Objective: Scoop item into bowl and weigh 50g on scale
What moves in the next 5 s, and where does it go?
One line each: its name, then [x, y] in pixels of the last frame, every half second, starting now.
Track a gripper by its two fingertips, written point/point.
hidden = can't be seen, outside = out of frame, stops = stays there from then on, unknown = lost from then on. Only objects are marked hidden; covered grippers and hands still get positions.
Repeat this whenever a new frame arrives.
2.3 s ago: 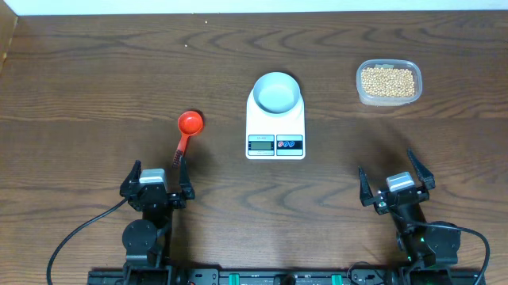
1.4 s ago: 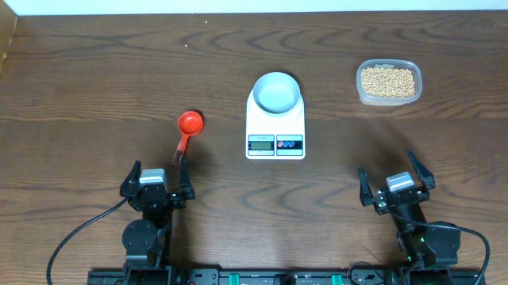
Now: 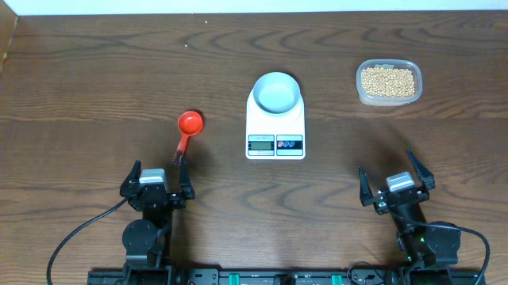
robot's left gripper: [140, 163]/[180, 160] [140, 163]/[180, 160] [140, 163]/[180, 160] [140, 163]/[180, 160] [140, 163]/[180, 160] [149, 159]/[189, 160] [156, 136]/[195, 139] [162, 113]/[199, 115] [156, 108]/[188, 104] [156, 107]/[182, 103] [167, 121]/[185, 117]

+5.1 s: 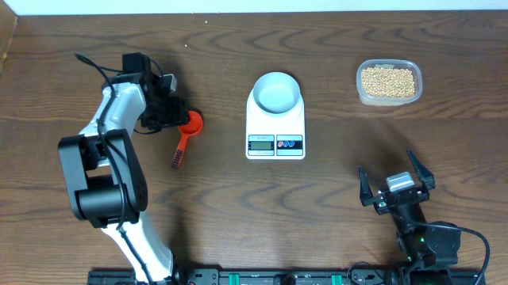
red measuring scoop: [187, 135] [187, 135] [187, 135] [194, 130] [204, 110] [220, 91] [250, 94] [272, 94] [284, 92] [293, 83] [295, 72]
robot's left gripper: [170, 122]/[188, 119] [174, 122]/[187, 120] [179, 122]/[188, 121] [184, 121]/[185, 121] [186, 113]/[187, 112] [209, 87]/[210, 87] [242, 92]/[243, 91] [264, 91]/[265, 90] [268, 89]/[269, 88] [278, 79]/[279, 79] [284, 65]/[285, 64]
robot's right gripper: [362, 167]/[406, 152] [362, 167]/[406, 152] [362, 167]/[406, 152] [362, 167]/[406, 152] [362, 167]/[406, 152] [362, 167]/[406, 152] [362, 167]/[406, 152] [360, 168]/[403, 152] [345, 177]/[385, 150] [337, 161]/[368, 124] [326, 115]/[338, 78]

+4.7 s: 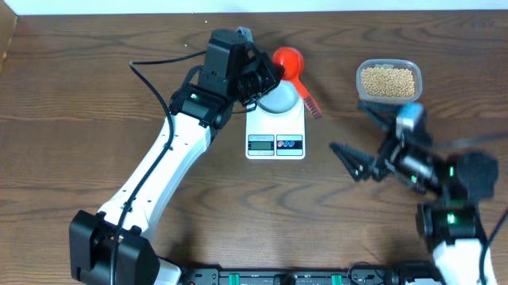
red measuring scoop: [294, 75] [296, 70] [298, 66] [295, 63] [297, 62] [302, 64] [302, 64] [302, 65] [303, 66] [335, 64] [348, 67]
robot's left gripper: [281, 70]/[282, 69] [284, 65]/[285, 64] [284, 65]/[285, 64] [282, 64]/[283, 63] [282, 64]/[282, 63] [289, 68]/[290, 67] [289, 68]/[290, 67] [290, 68]/[290, 67] [282, 85]/[298, 54] [255, 100]/[284, 82] [248, 109]/[279, 105]
robot's right gripper: [332, 142]/[356, 104] [324, 112]/[332, 78] [323, 102]/[333, 81] [311, 88]/[324, 79] [315, 79]/[324, 76] [317, 78]/[319, 77] [317, 79]/[319, 78] [315, 79]/[315, 79] [316, 80]/[316, 80] [342, 75]/[342, 75] [356, 74]/[356, 74]

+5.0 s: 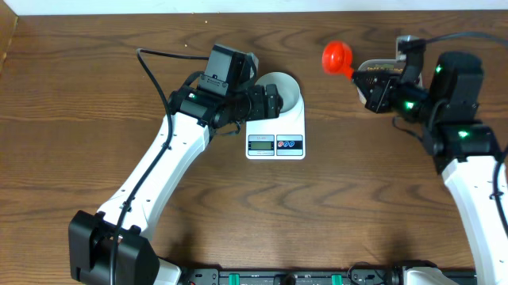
red measuring scoop: [347, 66] [370, 69] [377, 70] [378, 70] [378, 73] [375, 80] [373, 86] stops
robot's left gripper: [248, 107]/[280, 103] [266, 130]/[277, 130] [281, 143]/[282, 143] [281, 140]/[283, 140] [282, 140]/[284, 140] [285, 135]/[286, 136] [284, 137]/[286, 137] [284, 137]/[286, 137] [276, 136]/[293, 139] [274, 135]/[290, 140] [262, 126]/[296, 140]
robot's right gripper: [355, 75]/[355, 75] [378, 77]/[378, 77] [383, 79]/[383, 79] [384, 79]/[384, 79] [384, 80]/[384, 80] [381, 89]/[381, 89] stops

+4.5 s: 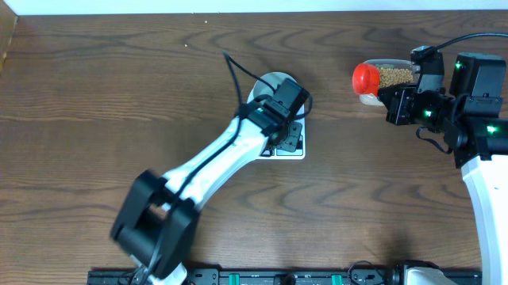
robot's left gripper: [274, 134]/[291, 138] [262, 125]/[297, 140] stops

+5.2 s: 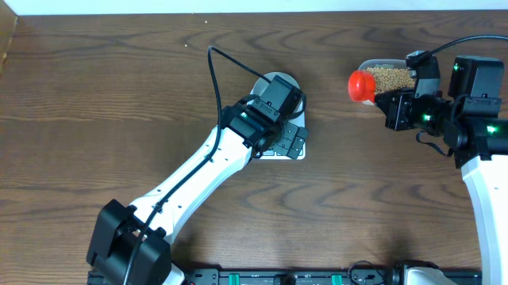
robot's left gripper: [261, 125]/[297, 140] [261, 125]/[297, 140] [263, 129]/[298, 144] [284, 134]/[288, 135] [281, 137]/[282, 137] [279, 141]/[280, 141] [280, 139]/[281, 140] [280, 142]/[281, 142] [278, 140]/[279, 140] [283, 144]/[284, 145] [282, 143]/[283, 144]

